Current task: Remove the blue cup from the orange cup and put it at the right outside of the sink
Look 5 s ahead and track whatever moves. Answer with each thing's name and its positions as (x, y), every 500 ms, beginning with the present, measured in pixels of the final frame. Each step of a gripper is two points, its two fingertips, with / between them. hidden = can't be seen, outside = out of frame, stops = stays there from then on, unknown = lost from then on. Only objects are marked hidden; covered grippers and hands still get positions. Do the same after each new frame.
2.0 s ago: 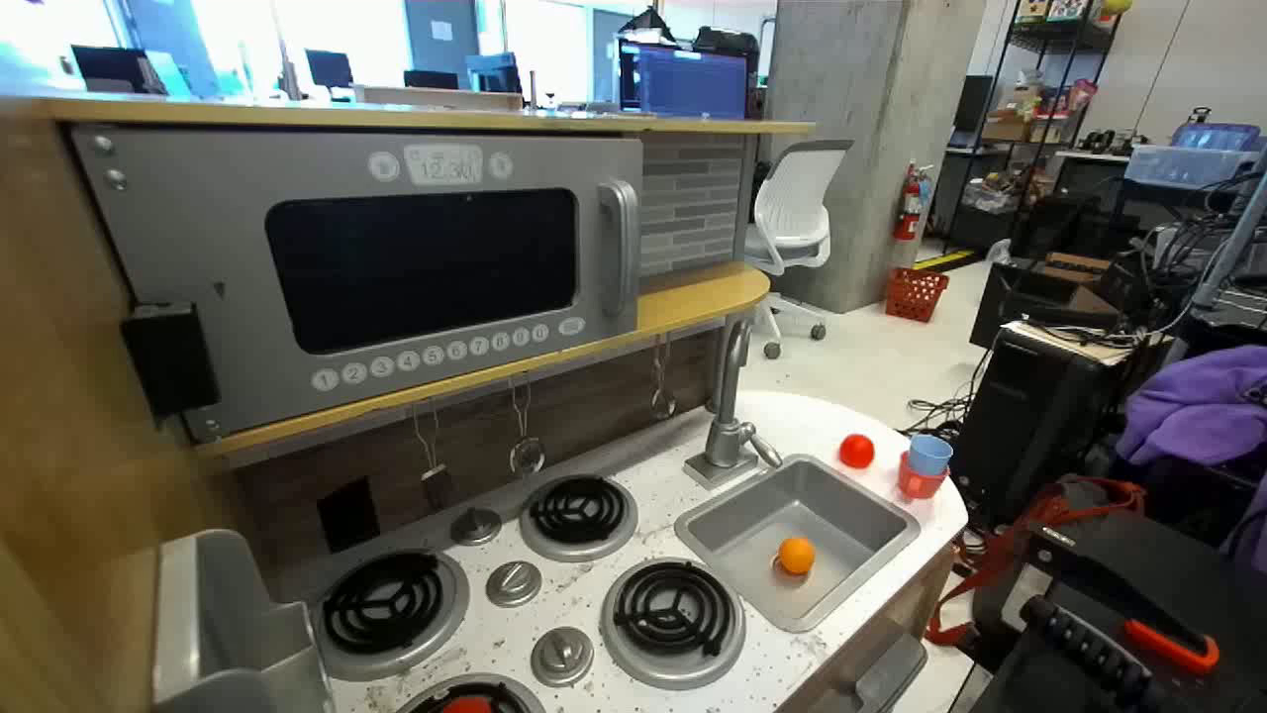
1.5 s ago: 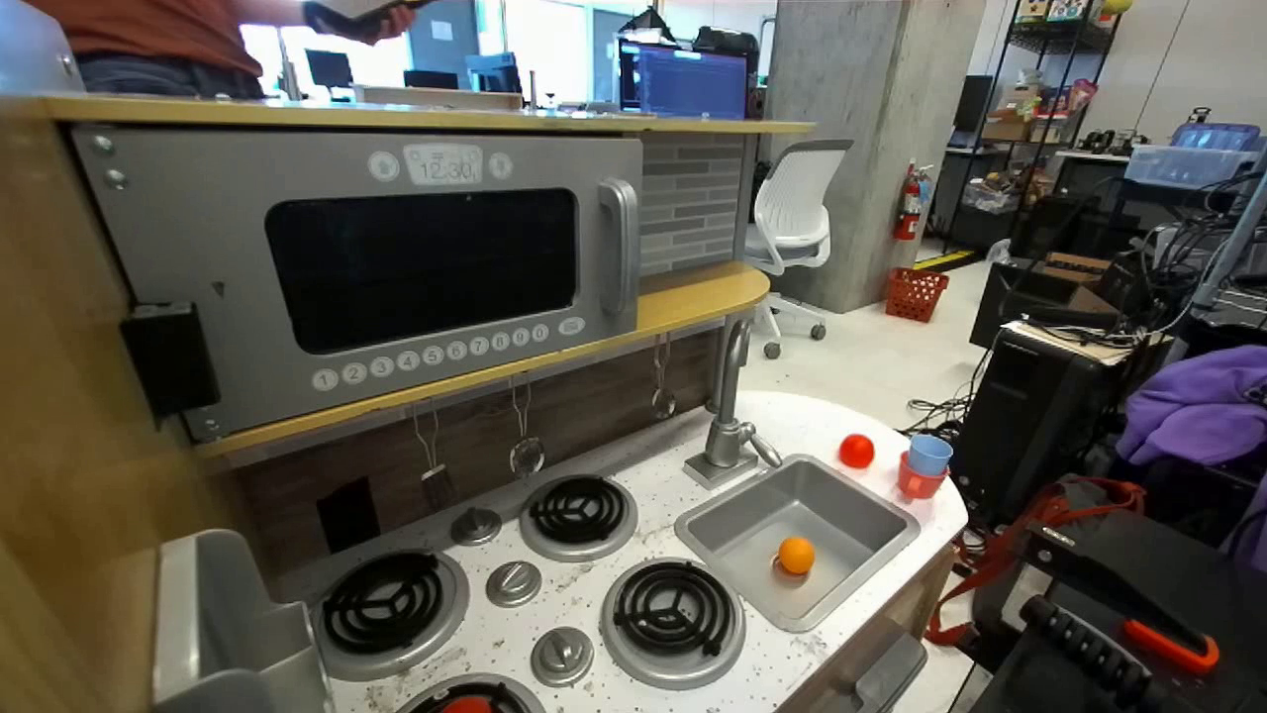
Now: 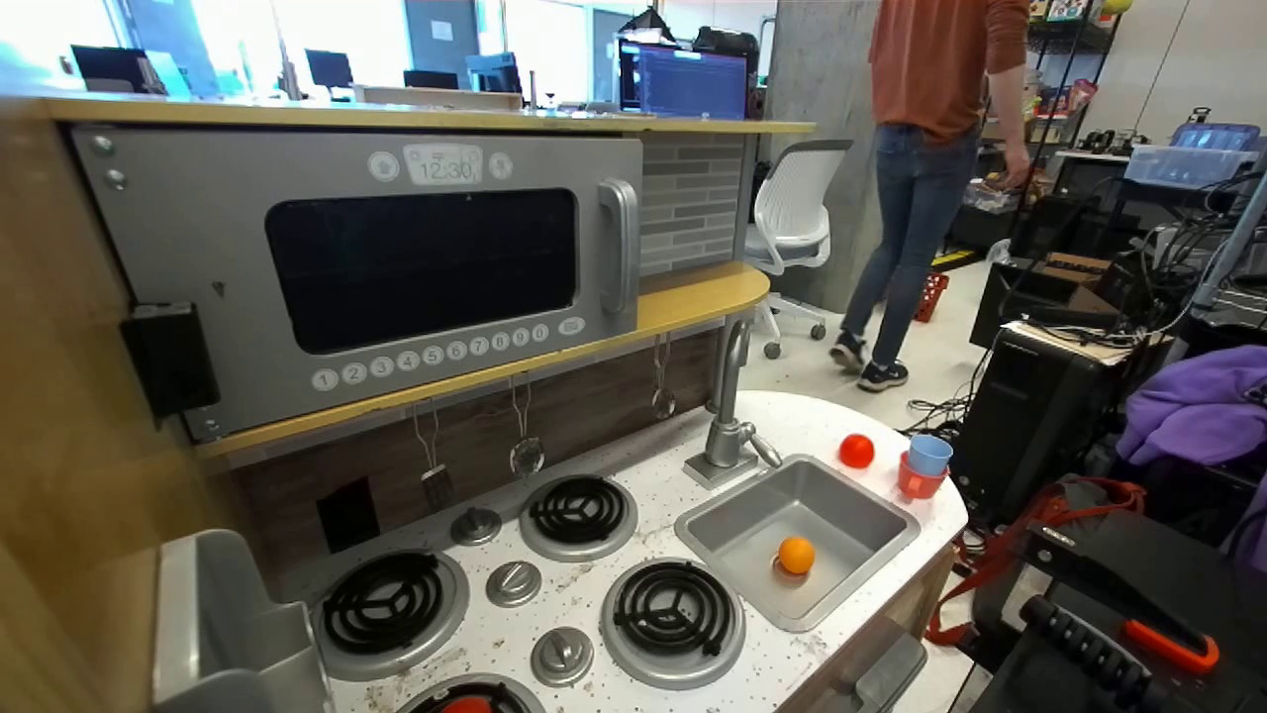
gripper: outside outside outside outside (1194, 117)/(1094, 116) (1056, 227)/(984, 241) (1030, 297)/(976, 320) (1011, 358)/(966, 384) (964, 397)/(923, 425) (948, 426)/(909, 455) (939, 438)/(901, 467)

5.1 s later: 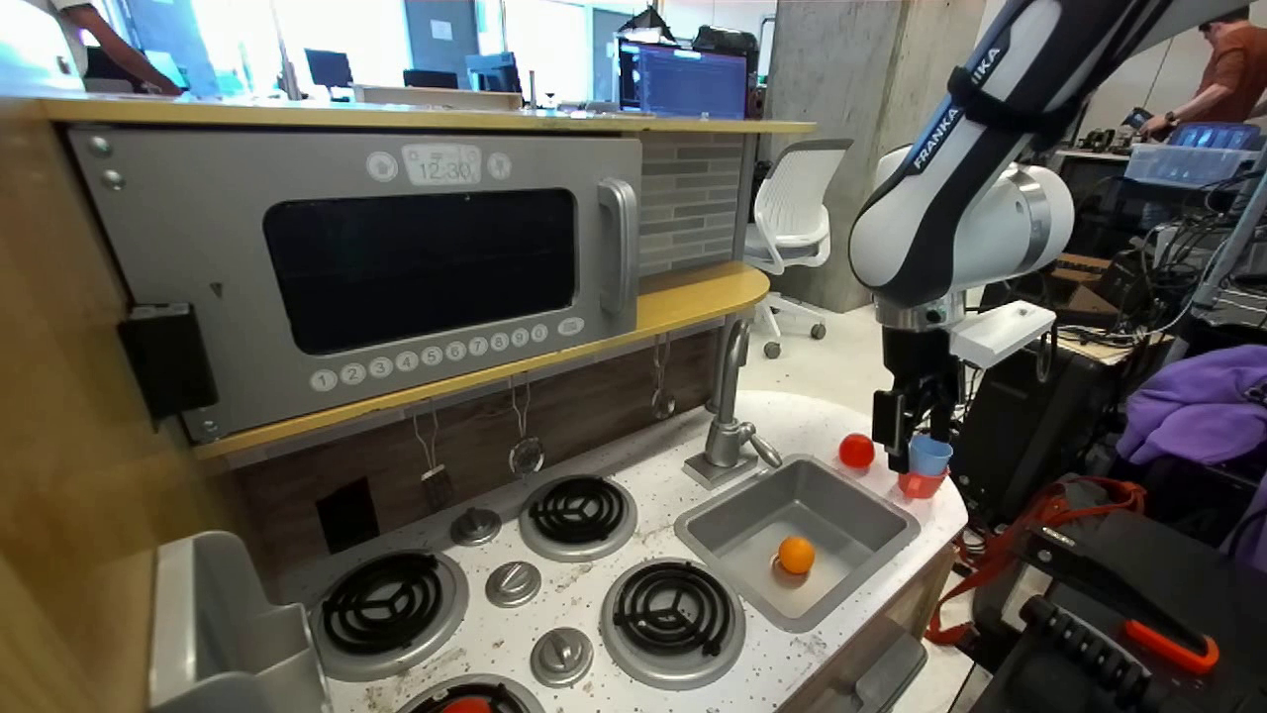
blue cup: (926, 461) (926, 463) (925, 456) (924, 448) (923, 434) (931, 379) (907, 373) (887, 406) (899, 430) stops
gripper: (939, 441)/(901, 470) (930, 455)/(901, 477) (918, 459)/(912, 464) (923, 455)/(922, 456) (920, 432)/(919, 433) (930, 370)/(929, 371) (897, 363)/(895, 364) (877, 401)/(875, 401) (893, 419)/(886, 420) (898, 376)/(857, 379) (929, 300)/(876, 311)

